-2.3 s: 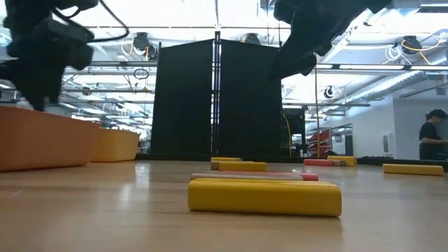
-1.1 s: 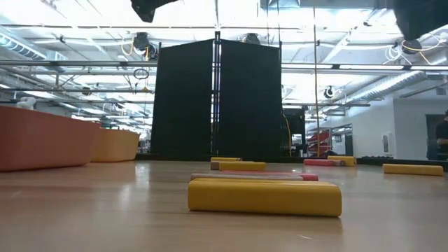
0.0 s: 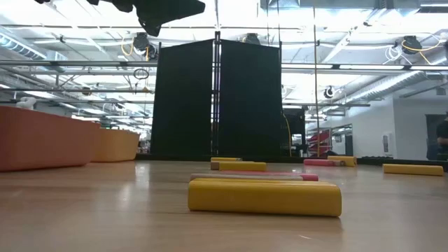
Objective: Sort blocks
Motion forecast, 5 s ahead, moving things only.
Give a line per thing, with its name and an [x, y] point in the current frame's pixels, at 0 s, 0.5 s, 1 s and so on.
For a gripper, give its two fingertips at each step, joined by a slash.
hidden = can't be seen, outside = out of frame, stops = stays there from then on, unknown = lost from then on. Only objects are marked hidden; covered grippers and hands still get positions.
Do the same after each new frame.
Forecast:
red block: hidden hidden hidden hidden hidden hidden hidden [423, 118] [338, 24] hidden hidden
robot's left gripper: [203, 7]/outside [203, 7]/outside [203, 7]/outside [214, 12]/outside [216, 15]/outside [216, 15]/outside [216, 15]/outside outside outside outside outside
robot's right gripper: outside outside outside outside outside outside outside outside/[441, 142] outside outside outside

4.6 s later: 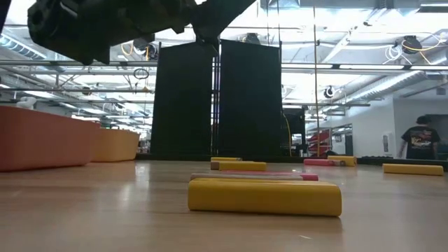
red block: hidden hidden hidden hidden [256, 0] [257, 12] [231, 34] [187, 61] [143, 88] [116, 87] [94, 80]
robot's left gripper: outside outside outside outside outside [264, 2]/outside [253, 53]/[256, 47] [192, 65]/[195, 64] [150, 93]/[153, 90] [69, 119]/[74, 119] [84, 92]/[90, 89]
robot's right gripper: outside outside outside outside outside outside outside/[279, 10] [274, 51]/[277, 50] [259, 77]/[266, 72] [227, 47]/[231, 52] [233, 63]/[237, 67]

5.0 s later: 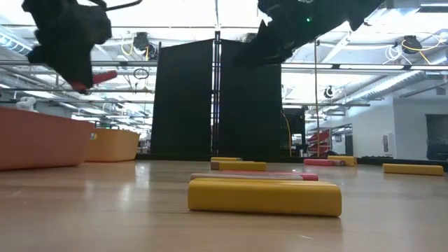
robot's left gripper: [84, 92]/[90, 89] [37, 94]/[44, 94] [28, 101]/[41, 102] [175, 44]/[183, 38] [214, 45]/[212, 34] [225, 51]/[224, 39] [225, 50]/[225, 38] [225, 51]/[225, 40] [225, 53]/[225, 41] [227, 47]/[227, 36] [227, 47]/[227, 36]
robot's right gripper: [233, 63]/[237, 67] [246, 78]/[251, 87] [267, 77]/[268, 90] [279, 84]/[280, 94] [264, 96]/[265, 103] [299, 136]/[309, 132] [300, 141]/[309, 138] [306, 159]/[315, 155] [306, 167]/[312, 163] [307, 168]/[315, 167] [307, 164]/[310, 164]

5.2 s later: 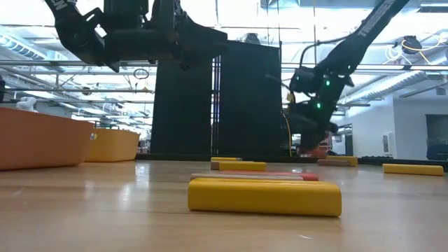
red block: [312, 152] [287, 93] [262, 34] [251, 12] [248, 4] [239, 6] [235, 8] [208, 20] [161, 40] [108, 63] [57, 86]
robot's left gripper: [227, 47]/[227, 36] [227, 44]/[227, 32] [227, 38]/[226, 22] [237, 22]/outside [242, 19]/outside [241, 20]/outside [242, 18]/outside [244, 11]/[245, 5] [217, 27]/[219, 21] [78, 90]/[85, 86] [46, 103]/[57, 99]
robot's right gripper: [301, 153]/[304, 153] [267, 90]/[269, 95] [251, 17]/[249, 25] outside/[241, 4] outside outside outside outside outside/[251, 14] [268, 34]/[265, 46] [272, 46]/[268, 58]

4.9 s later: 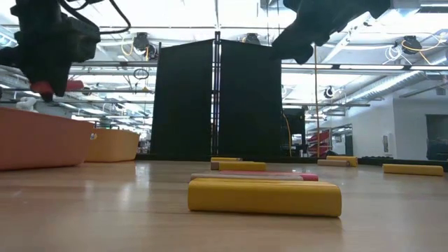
red block: [269, 178] [269, 178] [269, 178] [269, 178] [269, 178] [267, 179] [265, 179] [255, 123] [240, 108] [233, 100] [234, 98]
plain wooden block: [247, 183] [247, 183] [247, 183] [247, 183] [247, 183] [241, 185] [237, 185] stops
robot's left gripper: [51, 100]/[60, 97] [54, 104]/[64, 103] [175, 35]/[172, 21] [223, 85]/[218, 79] [234, 100]/[229, 96] [233, 101]/[228, 98] [230, 105]/[225, 103] [239, 84]/[233, 77] [243, 81]/[237, 79] [237, 98]/[234, 99] [233, 104]/[230, 106]
robot's right gripper: [272, 46]/[268, 58] [264, 30]/[262, 47] outside/[279, 15] [337, 118]/[315, 136] [302, 140]/[289, 145] [300, 185]/[289, 181] [301, 198]/[296, 193] [276, 128]/[275, 128] [255, 111]/[256, 111] [252, 107]/[252, 106] [250, 104]/[251, 103]

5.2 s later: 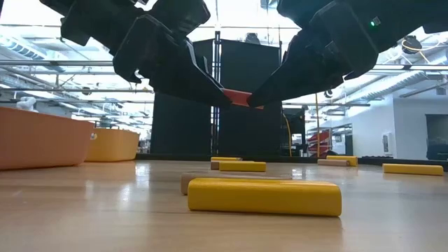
red block: [234, 97] [234, 98] [182, 96] [94, 91] [53, 91] hidden hidden hidden hidden hidden hidden
robot's left gripper: [233, 104]/[230, 106] [232, 105]/[230, 105] [196, 109]/[194, 111] [72, 88]/[74, 88] [38, 91]/[42, 93] [40, 98]/[44, 104] [180, 36]/[182, 29] [223, 19]/[221, 3] [226, 34]/[224, 22] [226, 42]/[224, 32] [226, 43]/[224, 32]
robot's right gripper: [250, 104]/[251, 104] [250, 104]/[251, 104] [257, 79]/[256, 80] [261, 95]/[259, 92] [257, 96]/[256, 93] [261, 102]/[260, 99] [277, 114]/[274, 110] [347, 113]/[346, 112] [370, 134]/[372, 134] [408, 151]/[407, 149] [419, 169]/[415, 164]

